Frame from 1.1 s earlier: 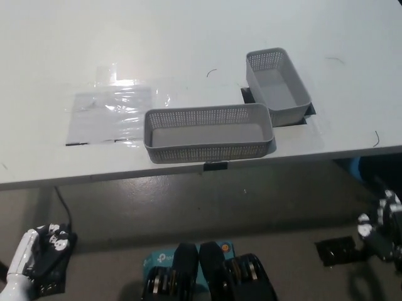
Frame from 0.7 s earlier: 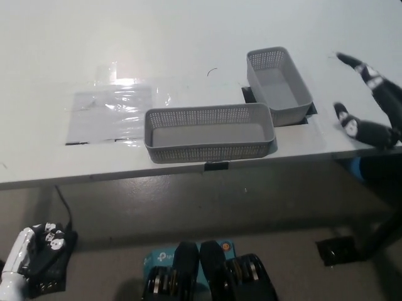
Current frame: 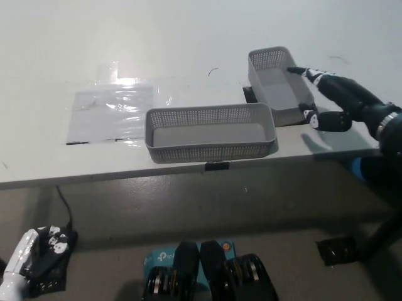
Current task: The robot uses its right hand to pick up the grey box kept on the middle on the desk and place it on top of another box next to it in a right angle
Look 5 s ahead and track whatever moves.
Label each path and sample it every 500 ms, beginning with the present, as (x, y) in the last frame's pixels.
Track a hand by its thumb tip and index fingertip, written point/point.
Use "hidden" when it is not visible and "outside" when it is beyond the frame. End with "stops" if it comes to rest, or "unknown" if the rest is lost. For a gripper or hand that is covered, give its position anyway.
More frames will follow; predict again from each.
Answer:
grey perforated plastic box: (280, 86) (280, 86) (279, 86) (279, 88) (282, 92) (284, 83) (289, 70) (288, 49) (239, 60) (210, 85) (219, 95)
left robot hand: (65, 229)/(53, 230) (73, 235)/(61, 234) (74, 235)/(63, 234) (75, 235)/(64, 234) (81, 239)/(67, 236) (83, 243)/(70, 239) (82, 249)/(70, 246) (83, 252)/(71, 248) (85, 253)/(72, 249) (85, 251)/(73, 246) (85, 248)/(73, 243)
right robot hand: (301, 105)/(288, 69) (288, 105)/(271, 73) (293, 119)/(274, 90) (296, 133)/(277, 108) (293, 128)/(276, 112) (291, 122)/(281, 105) (289, 111)/(282, 97) (288, 93)/(282, 80) (243, 110)/(235, 93) (213, 125)/(207, 111) (221, 129)/(215, 117)

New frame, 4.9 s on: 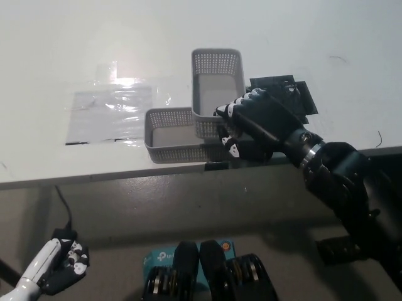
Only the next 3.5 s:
grey perforated plastic box: (219, 93) (223, 104) (217, 108) (222, 106) (202, 124) (207, 123) stops
left robot hand: (85, 249)/(73, 244) (85, 246)/(73, 241) (85, 243)/(73, 238) (84, 244)/(71, 239) (82, 244)/(70, 240) (81, 252)/(69, 248) (82, 256)/(69, 252) (83, 257)/(70, 253)
right robot hand: (220, 127)/(214, 115) (223, 137)/(219, 125) (217, 142)/(198, 117) (219, 140)/(191, 108) (245, 182)/(205, 122) (247, 181)/(210, 121) (243, 177)/(208, 114) (237, 177)/(200, 112)

